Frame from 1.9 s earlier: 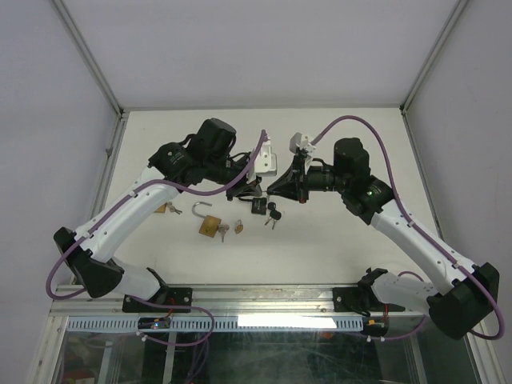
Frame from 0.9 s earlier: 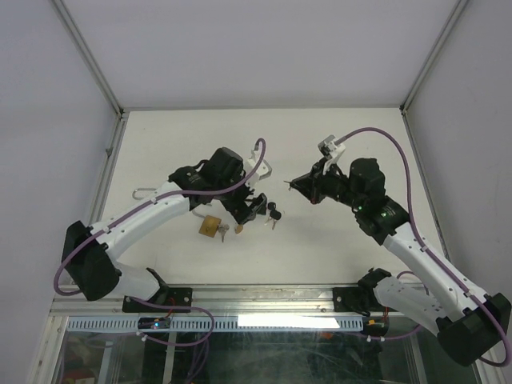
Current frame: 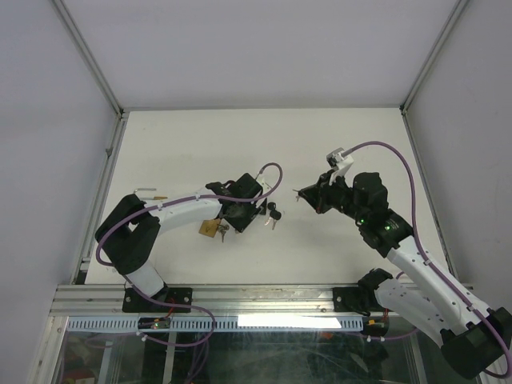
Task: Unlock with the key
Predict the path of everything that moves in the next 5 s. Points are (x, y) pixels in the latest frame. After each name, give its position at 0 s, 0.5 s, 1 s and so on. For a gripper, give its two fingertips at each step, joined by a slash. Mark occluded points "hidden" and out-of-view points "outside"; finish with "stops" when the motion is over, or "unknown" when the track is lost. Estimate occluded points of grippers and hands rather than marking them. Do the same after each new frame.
small brass padlock: hidden hidden hidden (274, 155) (287, 163) (287, 160) (287, 159) (287, 157) (287, 156) (288, 156) (291, 163)
small silver keys on a ring: (297, 194) (298, 194) (300, 192) (306, 184) (310, 176) (311, 175) (308, 171) (306, 168) (306, 166) (305, 167) (303, 173)
robot's left gripper: (236, 221)/(243, 228) (237, 225)/(243, 230) (243, 224)/(244, 226) (276, 153)/(277, 155) (291, 160)/(290, 163) (293, 159)/(292, 162) (293, 157)/(292, 160) (293, 156)/(292, 159) (294, 154)/(294, 157) (294, 156)/(293, 158) (302, 170)/(301, 173)
robot's right gripper: (299, 191)/(299, 191) (300, 192)/(300, 192) (302, 189)/(302, 189) (307, 175)/(307, 175) (313, 170)/(313, 170) (315, 169)/(315, 169) (311, 165)/(311, 165) (308, 161)/(308, 161) (307, 160)/(307, 160) (303, 162)/(303, 162) (302, 166)/(302, 166)

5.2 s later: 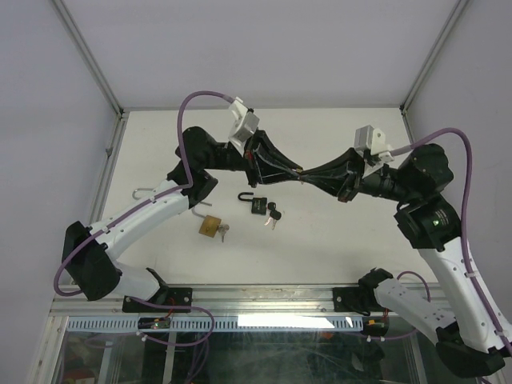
small brass padlock: (294, 170) (283, 185) hidden hidden hidden (249, 226) stops
small silver keys on a ring: (302, 178) (313, 177) (309, 174) (308, 174) (312, 169) (310, 150) (310, 149) (310, 149) (310, 148) (310, 148) (297, 168)
robot's left gripper: (302, 172)/(302, 175) (287, 182)/(287, 184) (252, 229)/(253, 231) (249, 226)/(253, 235) (257, 199)/(266, 228) (298, 158)/(301, 175) (307, 158)/(310, 169) (310, 153)/(311, 160) (306, 146)/(308, 153) (309, 152)/(310, 153) (299, 162)/(299, 163)
robot's right gripper: (300, 174)/(300, 174) (315, 169)/(315, 169) (310, 166)/(310, 166) (309, 166)/(309, 166) (314, 162)/(314, 162) (315, 141)/(315, 141) (318, 137)/(318, 137) (317, 137)/(317, 137) (314, 139)/(314, 139) (313, 140)/(313, 140) (308, 162)/(326, 144)

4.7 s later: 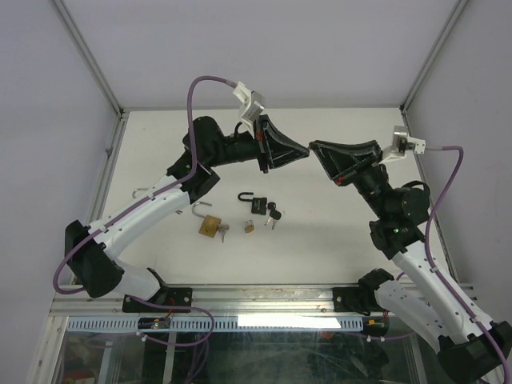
small silver keys on a ring: (310, 148) (286, 186) (279, 191) (271, 196) (271, 197) (271, 198) (273, 198) (277, 198) (290, 197) (296, 198) (297, 199)
robot's left gripper: (309, 151)/(309, 152) (280, 185)/(280, 186) (268, 196)/(268, 197) (268, 196)/(268, 198) (269, 197)/(269, 198) (270, 197)/(270, 198) (270, 198)/(270, 199) (266, 184)/(270, 215) (246, 208)/(259, 232) (244, 221)/(251, 233) (248, 224)/(252, 230)
robot's right gripper: (312, 144)/(314, 141) (309, 188)/(326, 156) (280, 202)/(284, 182) (273, 198)/(273, 186) (270, 199)/(270, 193) (271, 199)/(271, 195) (272, 196)/(272, 196) (276, 197)/(276, 197) (292, 193)/(292, 193) stops

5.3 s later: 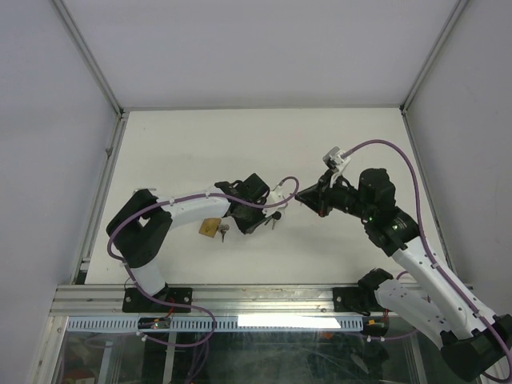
small brass padlock: hidden hidden hidden (276, 156) (278, 157) (279, 156) (281, 154) (282, 155) (278, 165) (282, 173) (285, 174)
small silver keys on a ring: (298, 199) (298, 189) (299, 179) (299, 168) (294, 166) (294, 166) (295, 164) (294, 165) (291, 174) (297, 181) (299, 183)
robot's left gripper: (250, 230)/(252, 232) (261, 197)/(262, 199) (281, 157)/(281, 160) (283, 158)/(283, 161) (286, 158)/(285, 161) (286, 158)/(285, 161) (291, 156)/(290, 159) (293, 157)/(292, 160) (288, 172)/(287, 176) (291, 175)/(291, 179) (294, 176)/(293, 180)
robot's right gripper: (296, 195)/(296, 195) (301, 188)/(301, 188) (299, 169)/(299, 168) (299, 163)/(300, 163) (295, 162)/(295, 162) (294, 161)/(294, 161) (294, 159)/(294, 159) (290, 160)/(291, 160) (286, 176)/(286, 176) (289, 188)/(290, 176) (295, 191)/(306, 163)

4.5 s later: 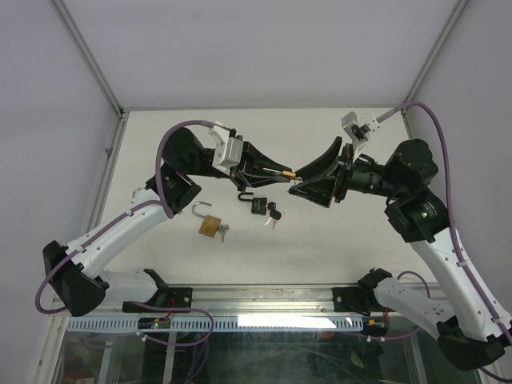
small brass padlock: (282, 173) (285, 174) (286, 174) (286, 172) (285, 170) (287, 178) hidden hidden (275, 194) (278, 184) (282, 171)
small silver keys on a ring: (298, 181) (299, 183) (299, 183) (296, 180) (292, 179) (293, 189) hidden hidden (282, 198) (286, 190) (290, 181)
robot's left gripper: (292, 175)/(291, 179) (294, 176)/(293, 180) (294, 176)/(294, 180) (294, 175)/(294, 179) (290, 172)/(289, 177) (290, 177)/(290, 181) (286, 193)/(287, 195) (260, 237)/(260, 240) (270, 209)/(271, 211) (283, 172)/(283, 175) (289, 174)/(289, 177)
robot's right gripper: (289, 189)/(291, 176) (296, 190)/(306, 164) (298, 186)/(301, 179) (298, 179)/(298, 179) (286, 176)/(286, 176) (288, 186)/(290, 179) (299, 188)/(310, 171) (288, 190)/(299, 179) (290, 213)/(298, 199) (285, 200)/(290, 179) (280, 184)/(281, 176)

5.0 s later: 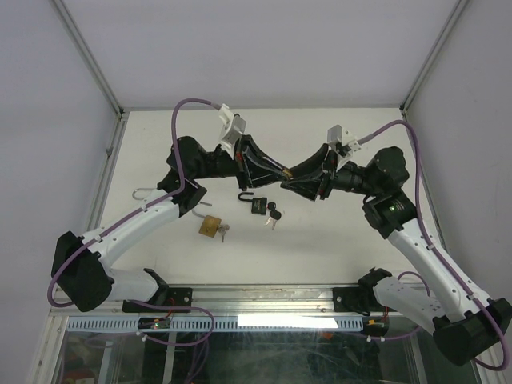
small brass padlock: (282, 170) (285, 167) (285, 164) (286, 161) (286, 160) (285, 159) (283, 159) (284, 163) (285, 163) (284, 172) (291, 215)
small silver keys on a ring: (290, 180) (294, 178) hidden hidden hidden hidden hidden hidden hidden (296, 186) (299, 226)
robot's left gripper: (289, 173)/(289, 175) (292, 170)/(292, 172) (292, 167)/(292, 170) (296, 163)/(296, 166) (297, 163)/(297, 166) (297, 160)/(297, 173) (293, 157)/(291, 186) (280, 153)/(281, 166) (278, 164)/(278, 166) (279, 171)/(280, 173) (282, 213)/(283, 214)
robot's right gripper: (280, 184)/(281, 175) (280, 184)/(281, 172) (280, 177)/(280, 176) (281, 172)/(282, 168) (282, 172)/(283, 168) (283, 170)/(283, 167) (282, 170)/(283, 166) (284, 170)/(285, 167) (285, 169)/(285, 166) (281, 191)/(291, 169) (296, 202)/(315, 184)

